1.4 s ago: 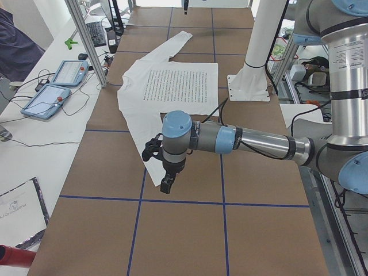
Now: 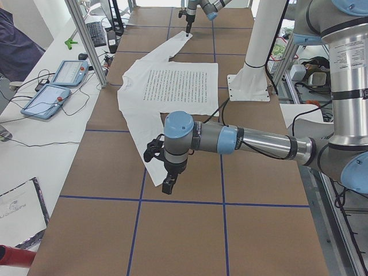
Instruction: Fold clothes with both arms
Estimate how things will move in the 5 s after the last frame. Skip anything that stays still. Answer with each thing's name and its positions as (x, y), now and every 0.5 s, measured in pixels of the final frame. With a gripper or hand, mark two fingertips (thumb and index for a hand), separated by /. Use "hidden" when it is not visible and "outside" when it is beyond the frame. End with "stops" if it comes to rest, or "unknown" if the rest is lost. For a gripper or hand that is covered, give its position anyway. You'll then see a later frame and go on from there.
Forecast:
robot's right gripper: (187, 37)/(189, 33) (188, 37)/(189, 34) (188, 36)/(188, 36) (179, 37)/(179, 37) (159, 41)/(159, 41) (145, 50)/(145, 50) (142, 66)/(142, 66) (151, 79)/(151, 79) (160, 87)/(160, 87) (165, 91)/(163, 89) (166, 91)/(163, 85)

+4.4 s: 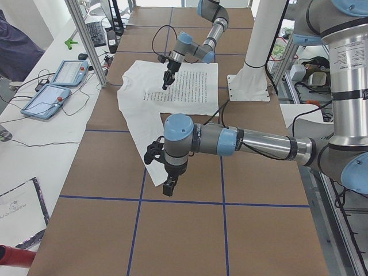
robot's left gripper: (170, 194)/(179, 175) (169, 193)/(178, 175) (168, 193)/(178, 174) (168, 193)/(177, 174) (168, 193)/(177, 174) (168, 192)/(177, 174) (160, 186)/(170, 169) (139, 183)/(152, 167) (139, 178)/(150, 162) (153, 181)/(161, 164) (163, 185)/(167, 169)
robot's right gripper: (164, 90)/(163, 89) (166, 91)/(164, 85) (163, 91)/(162, 84) (159, 101)/(159, 94) (157, 106)/(158, 100) (153, 104)/(155, 99) (148, 90)/(151, 83) (154, 62)/(155, 53) (158, 32)/(157, 25) (167, 17)/(165, 11) (169, 14)/(167, 9)

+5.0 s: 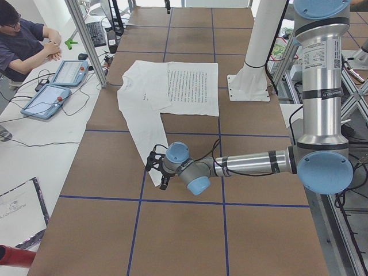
white long-sleeve printed shirt: (161, 101) (161, 101) (161, 101) (161, 101) (161, 101) (161, 101) (161, 101) (161, 100) (162, 99) (163, 97) (164, 94)
hand on the left: (54, 53)/(58, 59) (54, 53)/(58, 59) (54, 53)/(58, 59) (54, 53)/(58, 59) (54, 53)/(58, 59) (53, 53)/(58, 59) (52, 54)/(57, 59) (43, 38)/(45, 39) (33, 20)/(31, 17) (27, 9)/(24, 5) (27, 8)/(24, 4)
robot's left gripper: (162, 185)/(167, 169) (167, 181)/(171, 166) (168, 179)/(172, 165) (168, 176)/(172, 164) (169, 175)/(173, 164) (172, 177)/(176, 166) (173, 176)/(176, 168) (174, 172)/(174, 171) (172, 156)/(172, 156) (159, 130)/(159, 130) (147, 100)/(147, 99)

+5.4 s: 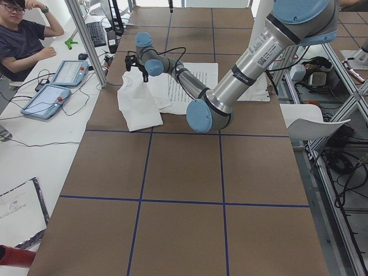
robot's left gripper: (146, 82)/(146, 82) (153, 68)/(153, 68) (161, 62)/(161, 62) (170, 61)/(170, 61) (176, 65)/(177, 64) (176, 70)/(178, 60) (164, 75)/(167, 65) (150, 84)/(155, 74) (143, 83)/(152, 73) (149, 78)/(158, 68) (150, 77)/(159, 67)
robot's right gripper: (172, 13)/(170, 8) (172, 13)/(171, 8) (172, 13)/(171, 8) (172, 13)/(171, 8) (172, 13)/(171, 8) (172, 12)/(171, 8) (166, 18)/(167, 13) (164, 38)/(165, 31) (160, 57)/(162, 50) (152, 69)/(155, 62) (154, 75)/(157, 66)

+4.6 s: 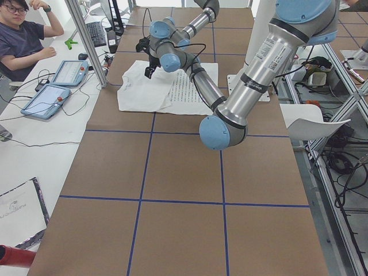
hand on the left: (32, 7)/(29, 4) (27, 9)/(23, 6) (26, 7)/(21, 4) (26, 6)/(21, 3) stops
robot's left gripper: (149, 78)/(158, 68) (150, 77)/(159, 67) (150, 77)/(159, 67) (150, 77)/(159, 66) (150, 77)/(159, 67) (151, 78)/(160, 68) (165, 92)/(172, 81) (188, 103)/(192, 91) (212, 111)/(212, 99) (215, 114)/(215, 103) (215, 115)/(215, 106)
robot's right gripper: (152, 70)/(155, 62) (155, 75)/(157, 67) (158, 75)/(160, 66) (161, 71)/(162, 62) (164, 63)/(163, 53) (164, 58)/(163, 48) (177, 46)/(177, 39) (193, 48)/(193, 42) (204, 52)/(205, 46) stops

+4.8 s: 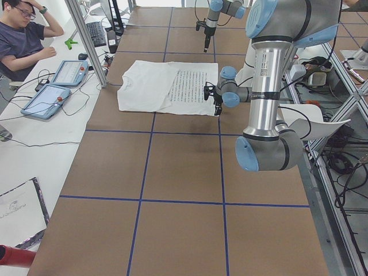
hand on the left: (26, 3)/(20, 1) (27, 3)/(21, 1) (27, 3)/(21, 1) (26, 5)/(20, 2) (23, 8)/(18, 4) (20, 10)/(17, 6) (23, 13)/(20, 8) (28, 16)/(26, 10) (29, 12)/(27, 6) (30, 10)/(30, 4) (25, 12)/(24, 7)
hand on the right: (52, 47)/(56, 51) (46, 39)/(53, 42) (39, 31)/(51, 32) (34, 35)/(44, 35) (29, 42)/(36, 41) (24, 49)/(28, 47) (25, 45)/(28, 40) (27, 36)/(31, 28) (25, 34)/(29, 32) (23, 33)/(27, 32) (33, 37)/(38, 39)
robot's left gripper: (215, 115)/(214, 105) (215, 116)/(215, 107) (216, 116)/(215, 109) (216, 115)/(215, 110) (217, 110)/(217, 110) (218, 102)/(218, 102) (218, 95)/(218, 95) (218, 94)/(218, 93) stops
robot's right gripper: (205, 52)/(205, 46) (205, 52)/(205, 46) (205, 52)/(205, 46) (205, 52)/(205, 46) (205, 52)/(206, 46) (205, 54)/(206, 48) (207, 57)/(208, 52) (211, 62)/(212, 57) (213, 64)/(214, 60) (215, 65)/(215, 61) (215, 65)/(216, 62)

